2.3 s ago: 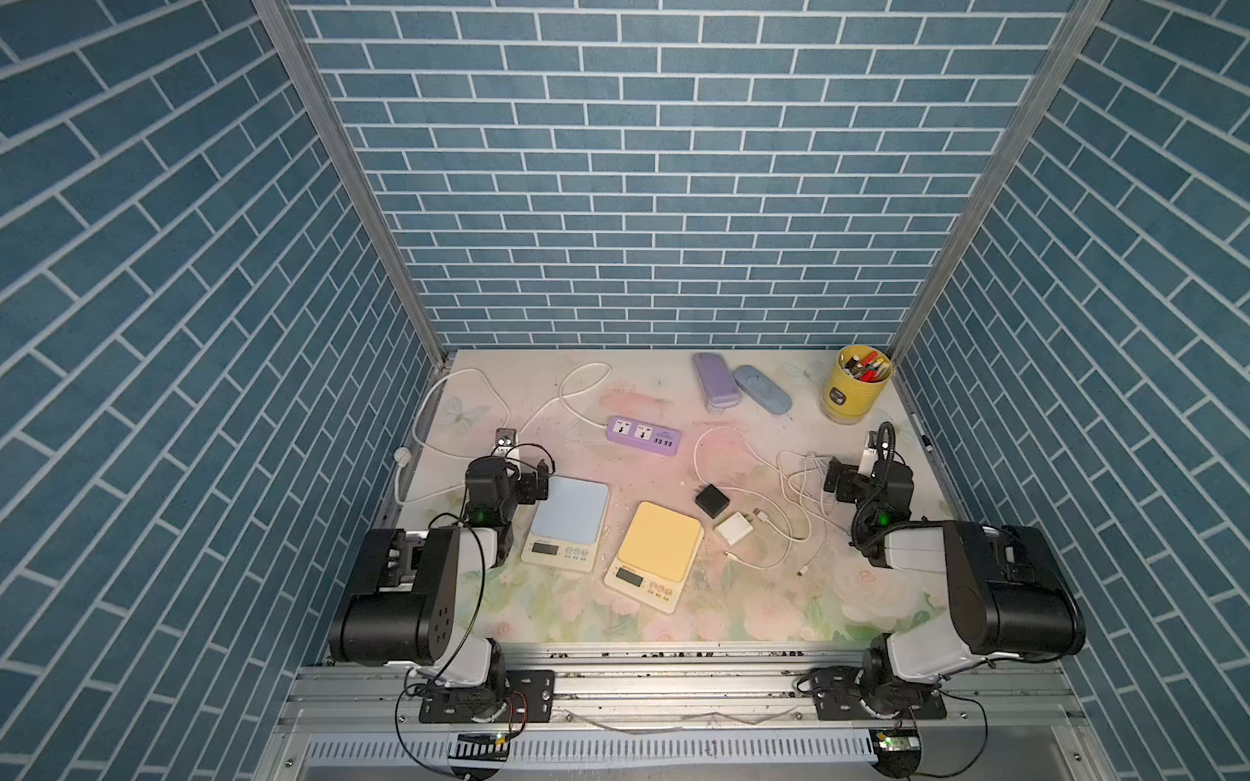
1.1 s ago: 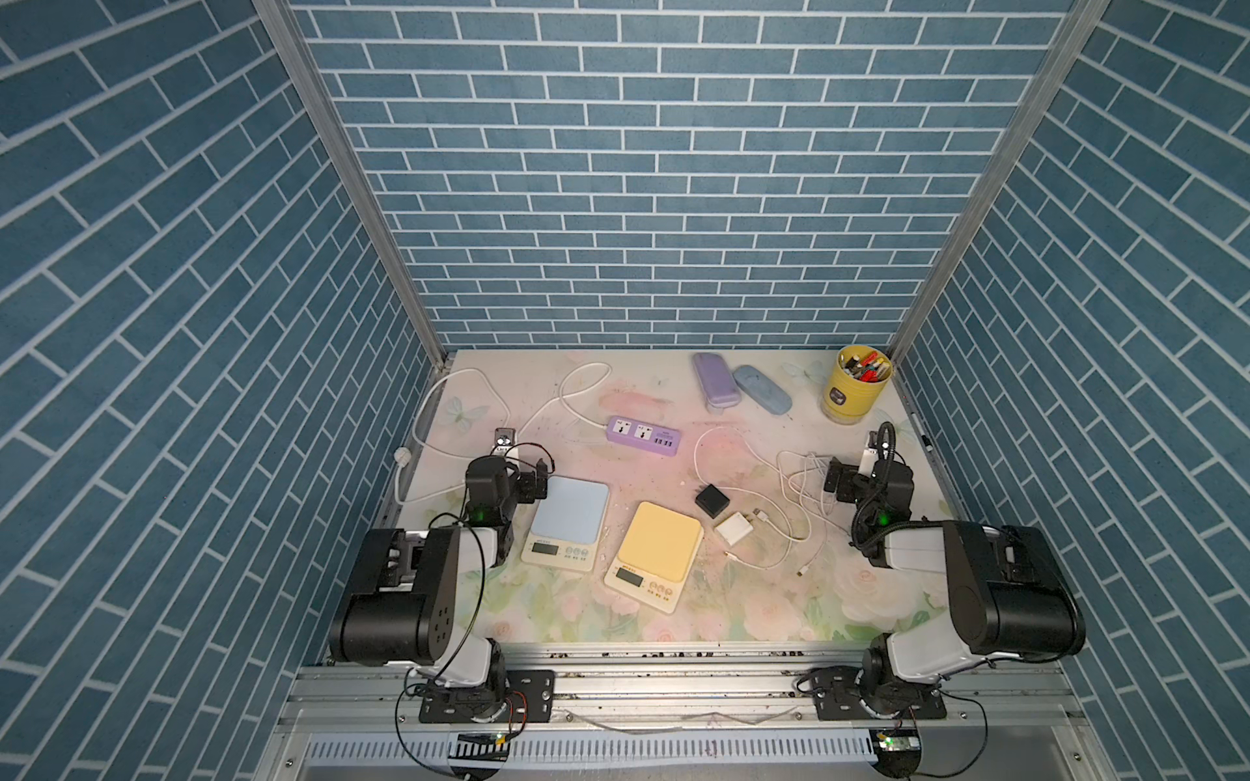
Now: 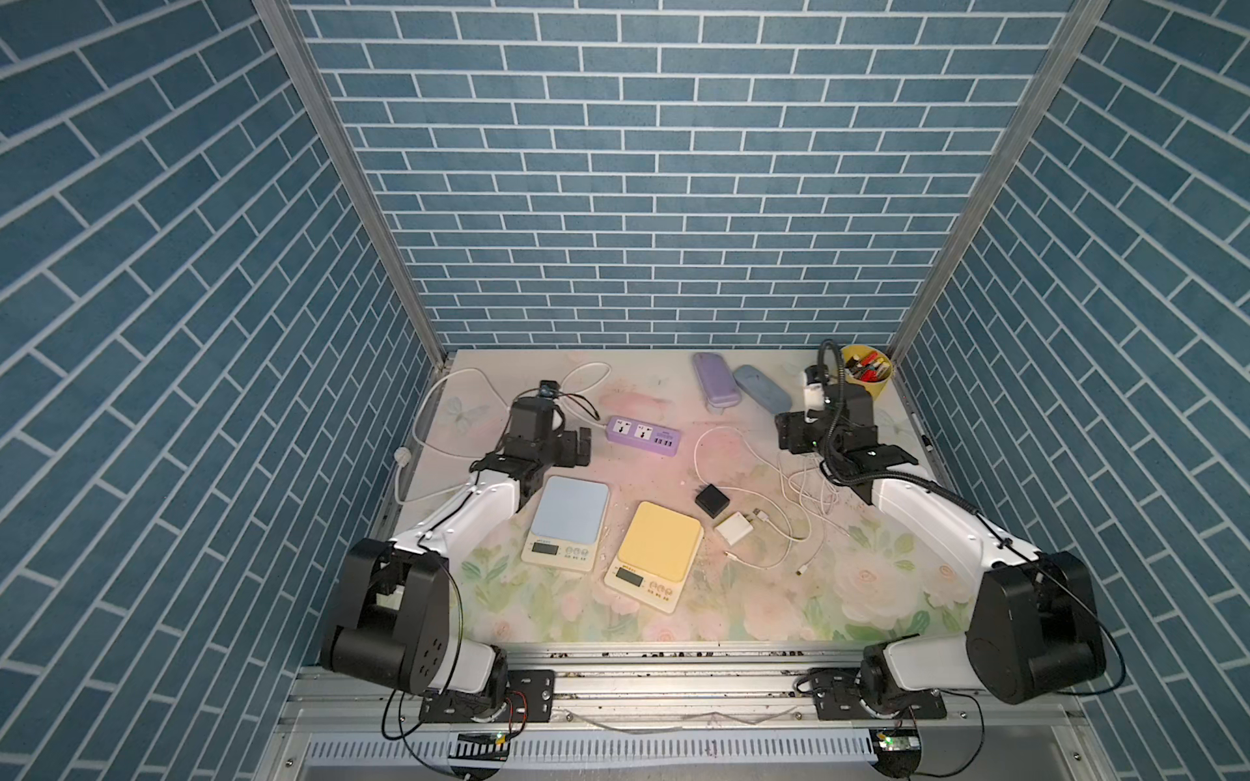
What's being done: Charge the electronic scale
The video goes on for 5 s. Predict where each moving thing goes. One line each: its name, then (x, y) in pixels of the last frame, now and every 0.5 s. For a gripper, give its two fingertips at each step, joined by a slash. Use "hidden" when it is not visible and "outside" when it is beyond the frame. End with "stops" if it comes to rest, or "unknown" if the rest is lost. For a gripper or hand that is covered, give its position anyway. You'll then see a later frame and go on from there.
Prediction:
white charger plug: (734, 527) (734, 527) hidden hidden hidden hidden (688, 451) hidden hidden hidden hidden
robot's left gripper: (543, 433)/(589, 437) (605, 476)/(647, 494) (605, 475)/(647, 492) (603, 477)/(646, 495) (606, 478)/(647, 501) (627, 456)/(662, 494) (661, 438)/(686, 485) (682, 434)/(699, 473) (682, 444)/(694, 468) (624, 410)/(644, 423) (612, 407)/(632, 416)
robot's right gripper: (776, 419)/(811, 415) (716, 494)/(745, 484) (718, 534)/(758, 516) (722, 547)/(753, 531) (721, 542)/(745, 530) (706, 478)/(730, 472) (685, 460)/(702, 461) (679, 468)/(694, 470) (676, 465)/(695, 467) (683, 422)/(712, 423) (657, 416)/(677, 416)

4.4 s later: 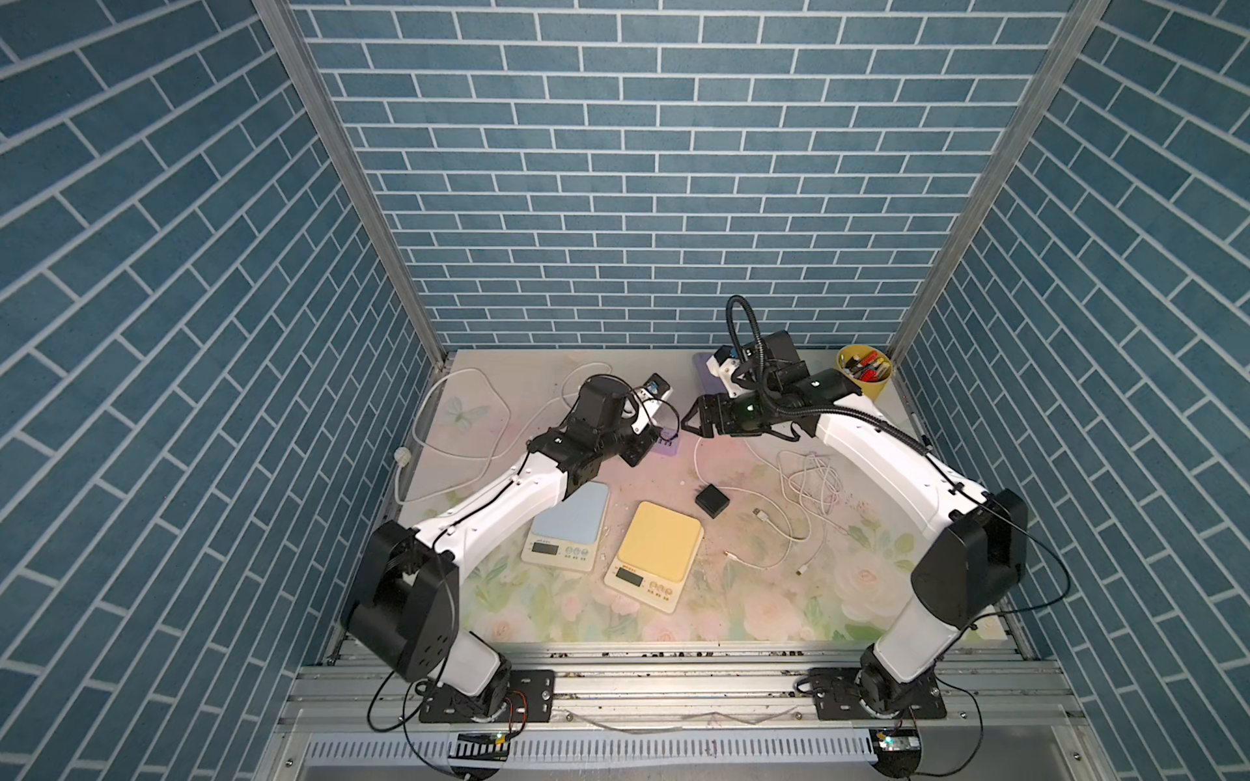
robot's left gripper: (640, 412)/(658, 429) (615, 406)/(635, 415) (609, 407)/(628, 414) (612, 412)/(631, 417) (615, 414)/(633, 420) (612, 415)/(632, 421) (600, 404)/(632, 415) (629, 405)/(657, 418) (693, 434)/(713, 460) (687, 441)/(706, 468) (686, 433)/(702, 464)
robot's right gripper: (684, 424)/(716, 425) (661, 415)/(681, 416) (664, 442)/(684, 442) (665, 445)/(685, 444) (665, 445)/(684, 444) (668, 438)/(690, 435) (715, 420)/(743, 413) (785, 505)/(814, 507) (787, 524)/(811, 536) (785, 525)/(805, 536) (790, 488)/(791, 488)

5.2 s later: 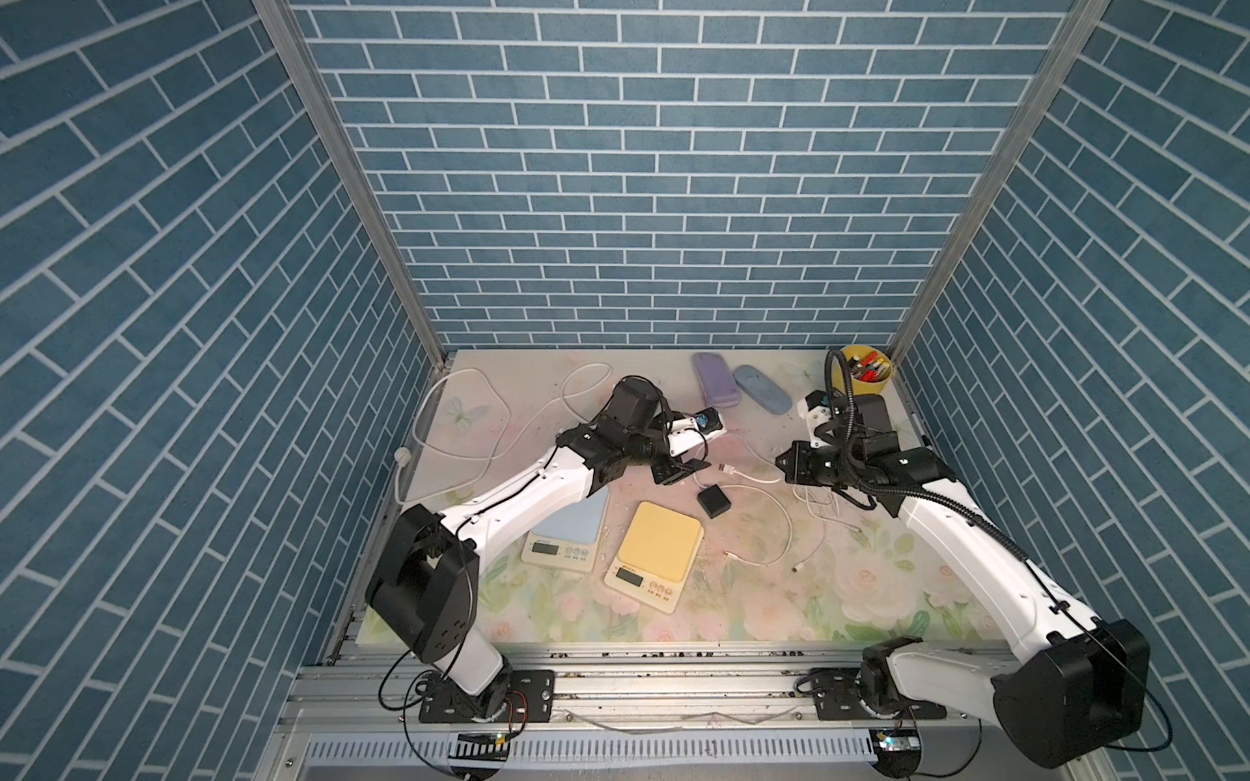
white USB cable: (791, 500) (776, 491) (769, 488) (768, 487) (768, 486) (762, 484) stops
robot's left gripper: (697, 434)/(707, 464) (697, 459)/(701, 490) (698, 469)/(699, 492) (702, 479)/(702, 495) (703, 484)/(703, 487) (688, 454)/(689, 457) (683, 443)/(684, 446) (685, 446)/(687, 452) (673, 433)/(684, 459) (683, 448)/(690, 471) (687, 458)/(692, 475)
robot's right gripper: (777, 462)/(778, 462) (756, 452)/(757, 452) (755, 452)/(756, 452) (755, 450)/(756, 450) (754, 445)/(755, 445) (739, 446)/(763, 456) (703, 434)/(721, 448) (693, 431)/(694, 432) (685, 429)/(685, 429) stops

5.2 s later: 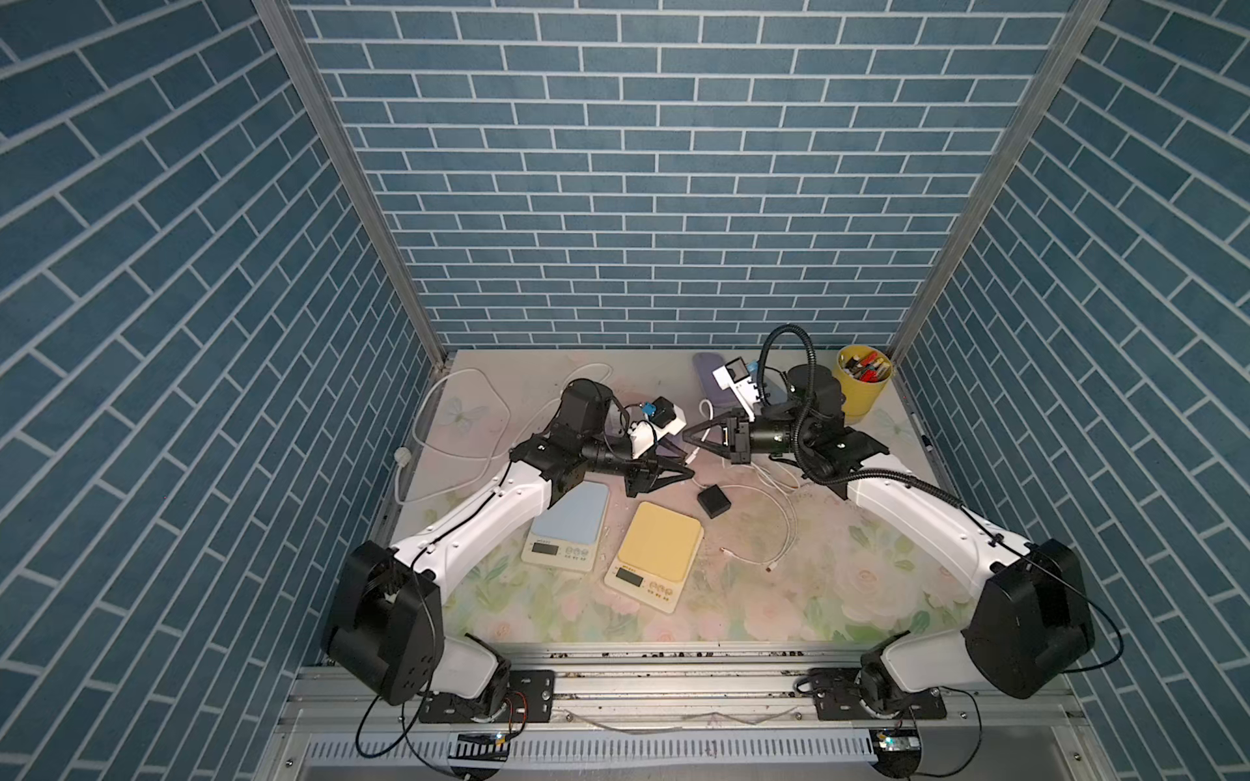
robot's left gripper: (688, 458)/(692, 473) (684, 461)/(685, 463) (669, 449)/(670, 451) (661, 449)/(662, 451) (658, 450)/(660, 452) (656, 447)/(668, 470) (659, 449)/(670, 468) (668, 452)/(676, 465) (666, 449)/(669, 454) (657, 447)/(661, 453) (655, 452)/(659, 459)
robot's right gripper: (683, 436)/(684, 435) (684, 433)/(690, 429) (689, 435)/(703, 445) (673, 434)/(683, 446) (663, 436)/(665, 439) (662, 438)/(663, 439) (658, 444)/(658, 444) (658, 432)/(659, 432) (658, 433)/(660, 432) (662, 432)/(673, 435) (656, 439)/(662, 441)

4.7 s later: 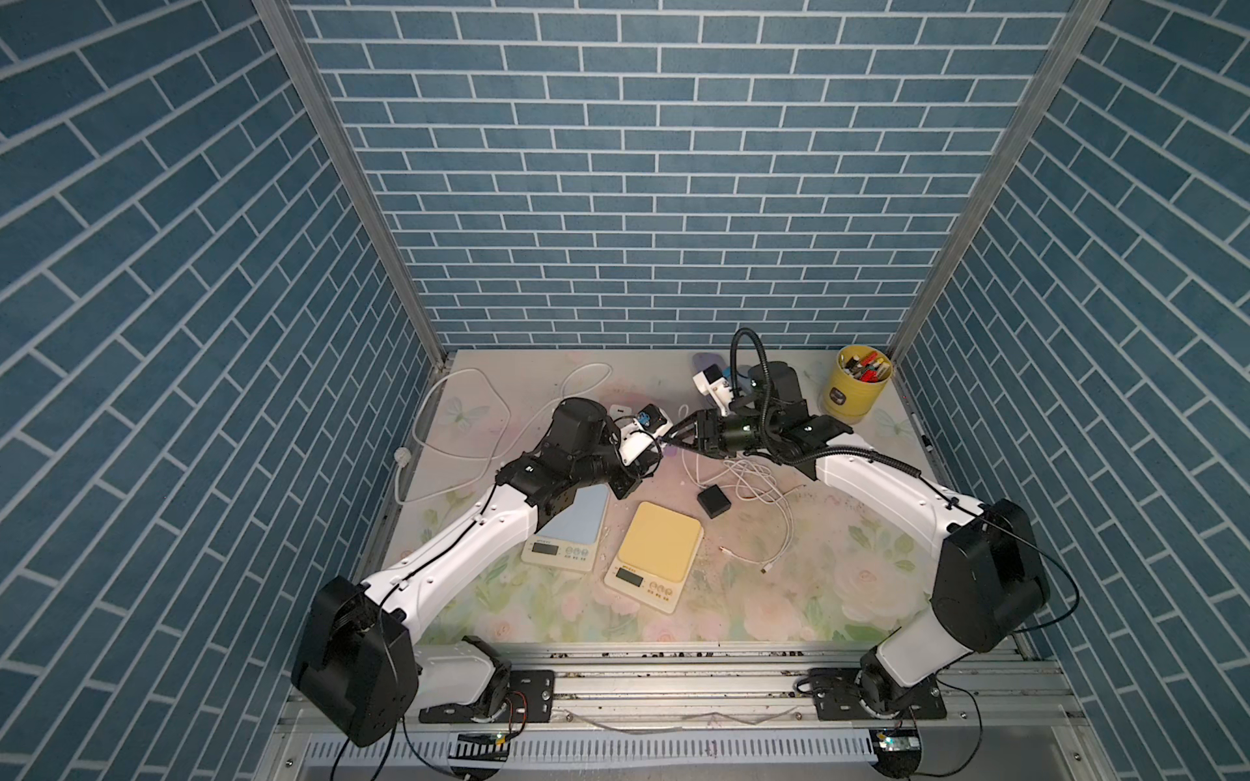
robot's left gripper: (656, 450)/(660, 457) (655, 455)/(659, 461) (650, 455)/(655, 461) (646, 453)/(650, 460) (644, 451)/(648, 457) (644, 453)/(649, 459) (628, 448)/(633, 453) (636, 449)/(641, 454) (620, 443)/(625, 447) (631, 446)/(636, 450) (639, 430)/(644, 435)
robot's right gripper: (663, 437)/(673, 441) (653, 450)/(660, 453) (646, 453)/(653, 455) (643, 450)/(650, 453) (668, 467)/(674, 468) (656, 476)/(662, 477) (657, 431)/(664, 434) (653, 469)/(661, 471) (674, 450)/(681, 453) (691, 457)/(697, 458) (713, 456)/(735, 462)

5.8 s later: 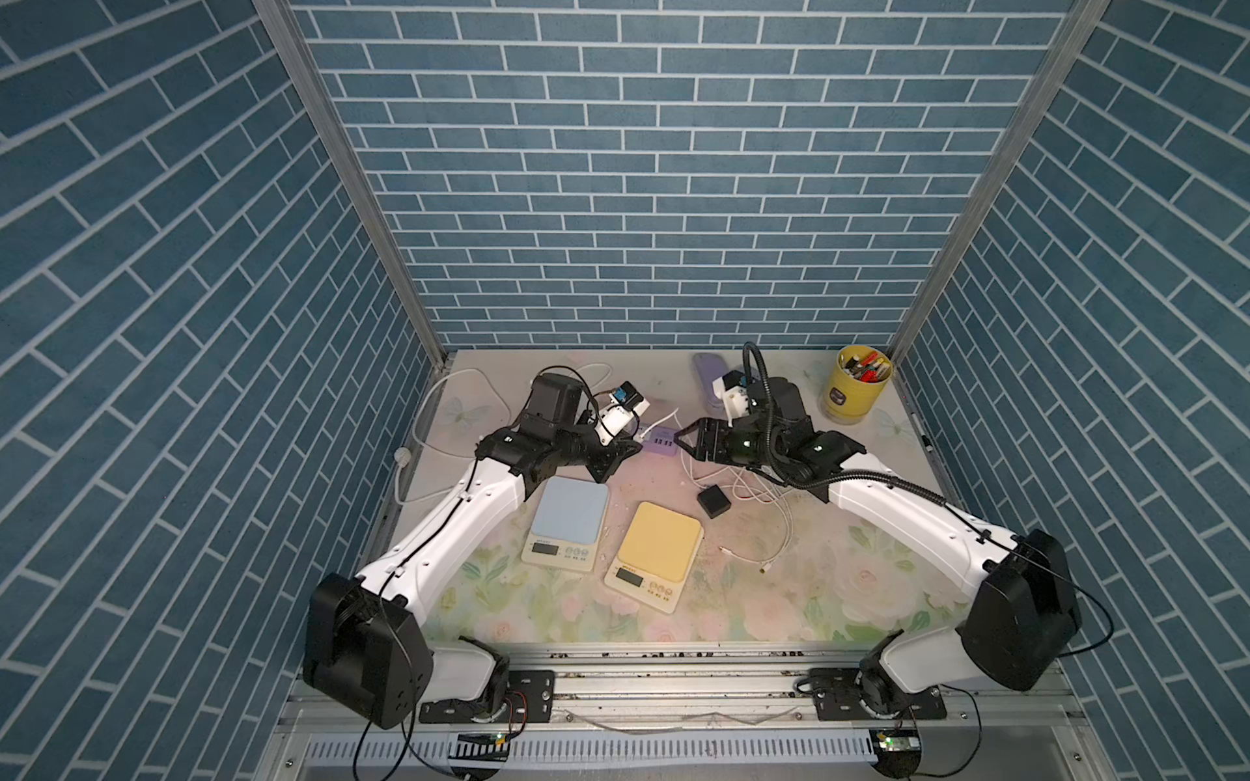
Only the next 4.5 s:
robot's left gripper: (635, 442)/(640, 447) (639, 451)/(642, 457) (636, 453)/(640, 458) (621, 434)/(637, 452) (603, 356)/(619, 361) (613, 400)/(624, 399) (595, 424)/(607, 421) (610, 400)/(619, 398) (610, 437)/(618, 434) (594, 434)/(604, 431)
robot's right gripper: (676, 436)/(699, 441) (638, 432)/(654, 435) (633, 447)/(638, 448) (640, 441)/(642, 441) (662, 439)/(664, 439) (666, 441)/(668, 441) (663, 425)/(666, 425) (655, 462)/(657, 462) (667, 468)/(669, 468) (679, 464)/(681, 464)

